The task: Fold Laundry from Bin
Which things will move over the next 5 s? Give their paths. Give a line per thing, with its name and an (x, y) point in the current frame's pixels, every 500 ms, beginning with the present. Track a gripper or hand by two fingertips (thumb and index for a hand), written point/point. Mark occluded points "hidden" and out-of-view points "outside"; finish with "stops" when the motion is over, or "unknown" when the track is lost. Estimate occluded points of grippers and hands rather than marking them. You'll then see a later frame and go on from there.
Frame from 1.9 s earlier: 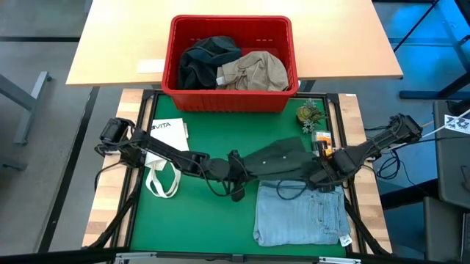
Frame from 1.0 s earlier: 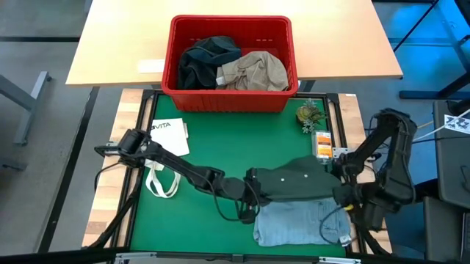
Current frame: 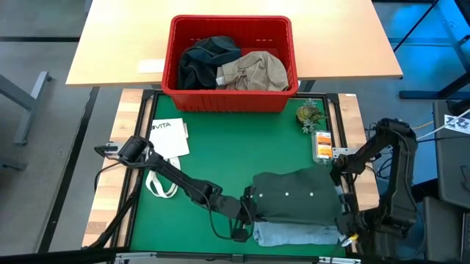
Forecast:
dark green buttoned shirt: (297, 197) (293, 205) (300, 213) stops
left gripper: (267, 213)/(266, 215) (262, 223)/(261, 227) (258, 231)/(257, 239) (261, 212)/(260, 221) (263, 194)/(262, 203) (261, 185)/(258, 195) (262, 185)/(258, 195) (264, 189)/(261, 196) (264, 191)/(262, 194) (264, 187)/(262, 191) (264, 183)/(262, 187)
right gripper: (333, 217)/(333, 219) (323, 228)/(324, 232) (339, 227)/(339, 237) (331, 218)/(331, 228) (323, 209)/(323, 219) (311, 186)/(313, 197) (308, 178)/(311, 188) (310, 180)/(313, 188) (313, 183)/(314, 187) (315, 182)/(316, 186) (317, 181)/(318, 185)

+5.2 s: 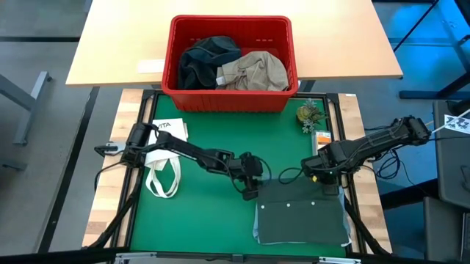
left gripper: (264, 181)/(261, 186) (271, 175)/(268, 182) (273, 185)/(270, 190) (271, 192)/(270, 196) (270, 192)/(269, 195) (270, 191)/(269, 194) (271, 194)/(270, 197) (278, 213)/(277, 216) (281, 220)/(280, 222) (277, 221)/(276, 223) (276, 225)/(275, 227)
right gripper: (317, 180)/(319, 185) (316, 174)/(318, 181) (303, 183)/(305, 187) (300, 189)/(301, 193) (305, 190)/(306, 193) (306, 190)/(307, 193) (305, 194)/(306, 197) (303, 216)/(303, 218) (301, 221)/(301, 223) (303, 218)/(303, 220) (310, 219)/(310, 221)

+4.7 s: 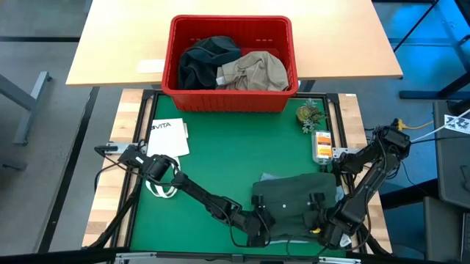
left gripper: (275, 221)/(275, 224) (277, 227)/(276, 229) (279, 232)/(277, 234) (274, 232)/(272, 235) (267, 232)/(265, 236) (265, 227)/(263, 234) (272, 191)/(271, 196) (249, 120)/(251, 138) (235, 70)/(225, 84) (233, 62)/(224, 74) (233, 62)/(223, 72)
right gripper: (304, 216)/(304, 219) (314, 220)/(314, 223) (322, 225)/(322, 227) (325, 226)/(325, 229) (329, 227)/(329, 230) (333, 224)/(333, 228) (311, 195)/(313, 205) (287, 155)/(288, 168) (273, 145)/(274, 156) (271, 148)/(272, 158) (269, 149)/(270, 159)

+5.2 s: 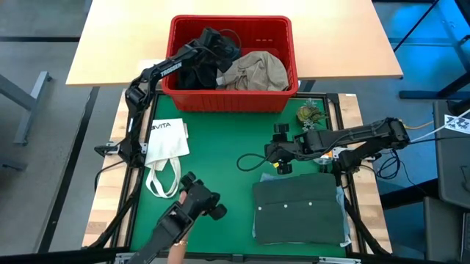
dark blue jeans: (206, 63) (206, 63) (207, 63) (208, 60) (211, 50) (210, 48) (207, 70) (213, 98) (212, 112) (212, 124) (211, 124)
left gripper: (233, 63)/(223, 73) (230, 68)/(224, 75) (228, 69)/(226, 71) (224, 58)/(221, 60) (206, 26)/(204, 29) (180, 17)/(179, 20) (157, 57)/(155, 60) (178, 87)/(177, 90) (187, 125)/(185, 128) (208, 139)/(201, 150) (207, 122)/(198, 132)
human hand: (203, 210)/(184, 191) (203, 216)/(187, 197) (199, 215)/(188, 202) (193, 229)/(182, 214) (178, 252)/(162, 232) outside outside outside outside outside outside

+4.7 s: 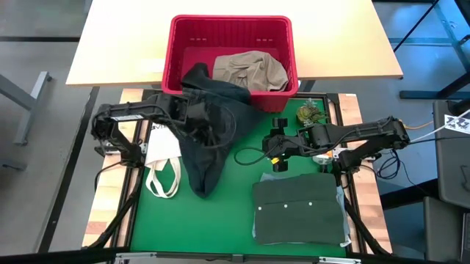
left gripper: (213, 133)/(205, 144) (202, 112)/(192, 121) (190, 95)/(180, 103) (184, 96)/(178, 100) (190, 106)/(187, 109) (200, 119)/(198, 121) (210, 129)/(208, 131) (217, 134)/(214, 137) (217, 136)/(214, 139) (217, 138)/(215, 141) (218, 138)/(215, 144)
right gripper: (265, 144)/(267, 154) (265, 144)/(267, 154) (265, 144)/(267, 154) (265, 144)/(267, 154) (261, 143)/(262, 154) (254, 142)/(255, 154) (244, 141)/(245, 153) (228, 137)/(228, 150) (226, 138)/(227, 149) (225, 139)/(226, 147) (229, 142)/(229, 145)

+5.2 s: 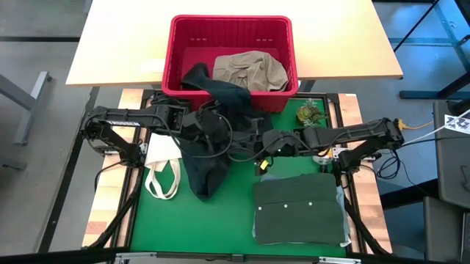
dark blue jeans: (217, 129) (225, 131) (230, 132) stops
left gripper: (219, 136)/(214, 145) (222, 133)/(217, 143) (229, 119)/(223, 130) (232, 109)/(227, 120) (232, 107)/(227, 119) (232, 108)/(227, 117) (231, 108)/(227, 116) (231, 109)/(228, 115) (231, 111)/(229, 115) (233, 114)/(231, 117) (228, 120)/(226, 122)
right gripper: (231, 141)/(231, 143) (267, 139)/(267, 141) (292, 144)/(292, 146) (292, 144)/(292, 146) (292, 144)/(292, 146) (291, 144)/(291, 146) (291, 144)/(291, 146) (291, 144)/(291, 146) (291, 144)/(291, 146) (290, 144)/(290, 146) (286, 140)/(286, 142)

